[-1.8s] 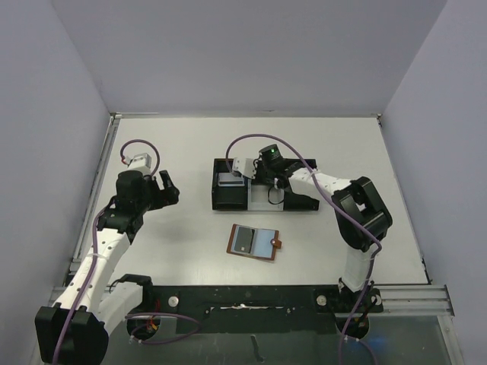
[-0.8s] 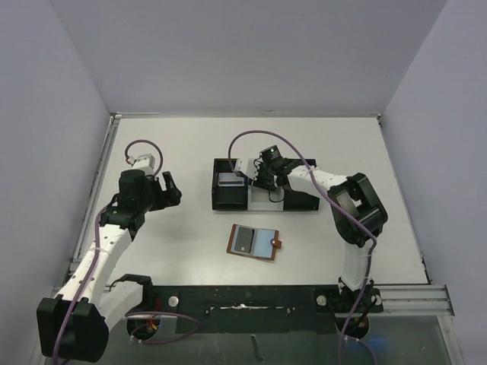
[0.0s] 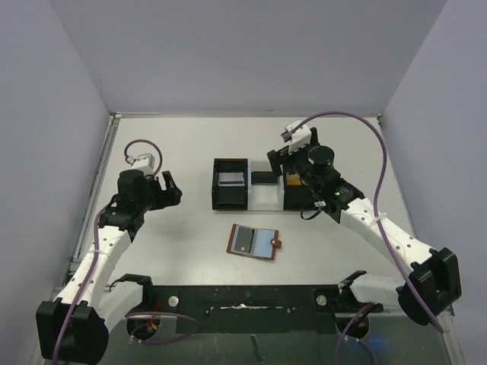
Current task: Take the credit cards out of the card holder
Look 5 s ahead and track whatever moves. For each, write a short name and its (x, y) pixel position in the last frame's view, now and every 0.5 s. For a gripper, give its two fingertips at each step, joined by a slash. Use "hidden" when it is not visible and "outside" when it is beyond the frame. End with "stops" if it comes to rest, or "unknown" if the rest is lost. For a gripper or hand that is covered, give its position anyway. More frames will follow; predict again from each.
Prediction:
robot's left gripper: (160, 195)/(180, 192) (158, 190)/(179, 186) (172, 191)/(190, 190) (208, 208)/(217, 212) (222, 221)/(227, 223) (234, 232)/(239, 233) (238, 237)/(240, 237) (235, 237)/(237, 237) (241, 233)/(243, 233) (243, 236)/(243, 236) (243, 236)/(243, 236)
robot's right gripper: (271, 154)/(296, 141) (285, 171)/(309, 170) (265, 204)/(282, 209) (252, 223)/(263, 229) (251, 233)/(257, 236) (248, 233)/(252, 236) (251, 235)/(254, 237) (254, 236)/(257, 238) stops

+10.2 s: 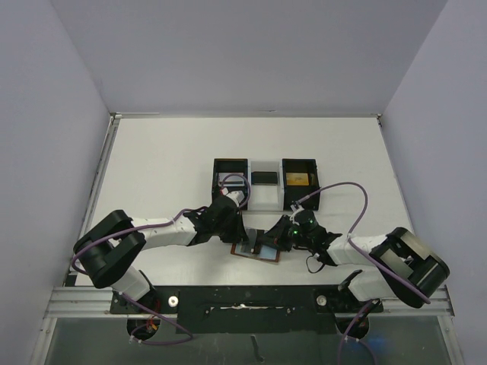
black card with chip: (256, 242) (256, 242) (258, 241) (261, 242) (261, 240) (272, 218) (285, 200) hidden hidden hidden hidden
robot's left gripper: (248, 240)/(248, 240) (248, 241)/(248, 241) (248, 242)/(248, 242) (248, 242)/(248, 242) (248, 243)/(248, 243) (246, 242)/(246, 242) (225, 216)/(233, 216) (173, 195)/(190, 192) (170, 203)/(188, 201) stops
robot's right gripper: (258, 239)/(259, 240) (258, 240)/(259, 241) (258, 239)/(258, 239) (263, 239)/(264, 240) (261, 239)/(261, 239) (277, 216)/(277, 216) (287, 199)/(287, 199) (277, 185)/(277, 185) (272, 178)/(272, 178) (266, 173)/(266, 173) (267, 172)/(267, 172)

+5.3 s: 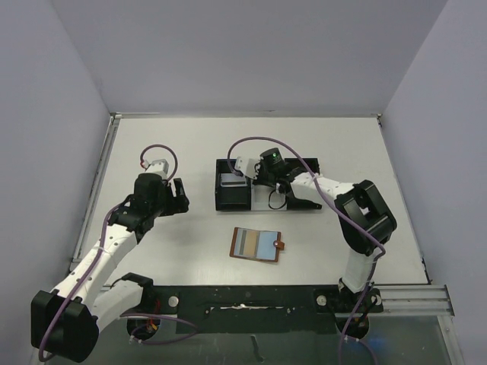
robot's left gripper: (169, 203)/(187, 201) (169, 203)/(188, 201) (170, 204)/(188, 202) (170, 204)/(188, 202) (169, 203)/(187, 201) (169, 203)/(187, 201) (169, 203)/(187, 201) (169, 203)/(187, 201) (169, 203)/(187, 202) (173, 204)/(191, 202) (217, 225)/(226, 225)
robot's right gripper: (268, 173)/(268, 173) (269, 178)/(269, 175) (269, 181)/(270, 176) (264, 166)/(272, 156) (266, 182)/(289, 181) (245, 229)/(267, 232) (243, 232)/(260, 234) (242, 233)/(256, 234) (246, 236)/(254, 237) (250, 235)/(250, 235) (250, 234)/(250, 234)

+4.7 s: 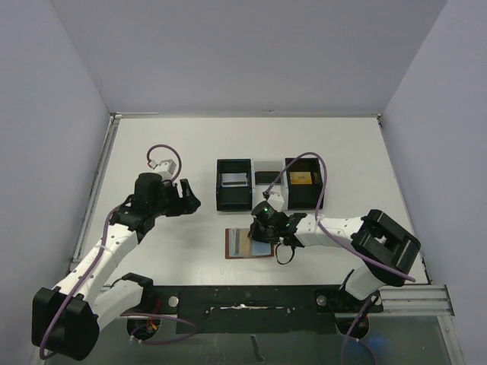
gold card: (243, 243) (243, 243) (243, 243) (243, 243) (243, 243) (244, 242) (245, 240) (248, 240) (252, 241) (257, 242) (257, 242)
robot's left gripper: (184, 204)/(200, 203) (224, 229)/(231, 229) (230, 236)/(236, 235) (233, 237)/(238, 235) (237, 237)/(239, 236) (238, 239)/(240, 238) (239, 241)/(242, 240) (257, 235)/(261, 235) (248, 235)/(255, 234) (251, 242)/(257, 240) (253, 242)/(255, 241)
robot's right gripper: (250, 235)/(250, 235) (249, 234)/(249, 234) (249, 235)/(249, 235) (249, 235)/(249, 235) (249, 235)/(249, 235) (246, 231)/(250, 233) (258, 222)/(264, 225) (275, 225)/(282, 229) (266, 224)/(271, 227) (261, 237)/(265, 239) (261, 237)/(265, 239)

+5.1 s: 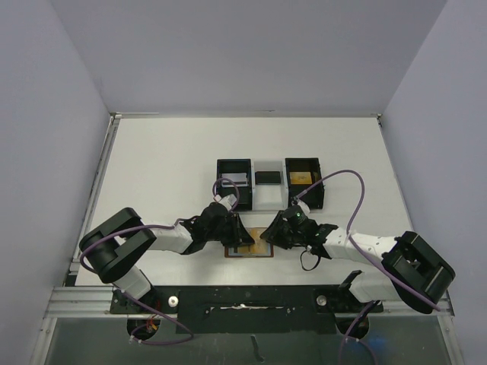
brown card holder: (250, 243) (250, 243) (253, 243) (255, 244) (256, 244) (257, 244) (259, 244) stops
gold card: (257, 242) (258, 242) (260, 242) (261, 242) (262, 243) (261, 242) (259, 241) (255, 238) (250, 230) (232, 222) (229, 219)
robot's left gripper: (253, 242)/(254, 242) (253, 242)/(253, 242) (256, 241)/(256, 241) (258, 242)/(258, 242) (261, 243)/(262, 243) (260, 243)/(260, 243) (259, 242)/(259, 242) (259, 243)/(259, 243) (249, 232)/(249, 232) (228, 223)/(228, 223) (228, 223)/(228, 223)
robot's right gripper: (261, 237)/(265, 239) (262, 236)/(266, 239) (263, 237)/(268, 239) (267, 240)/(271, 242) (266, 240)/(269, 242) (267, 240)/(269, 241) (265, 234)/(268, 235) (268, 241)/(271, 242) (265, 234)/(269, 236) (259, 242)/(263, 243) (258, 228)/(270, 231)

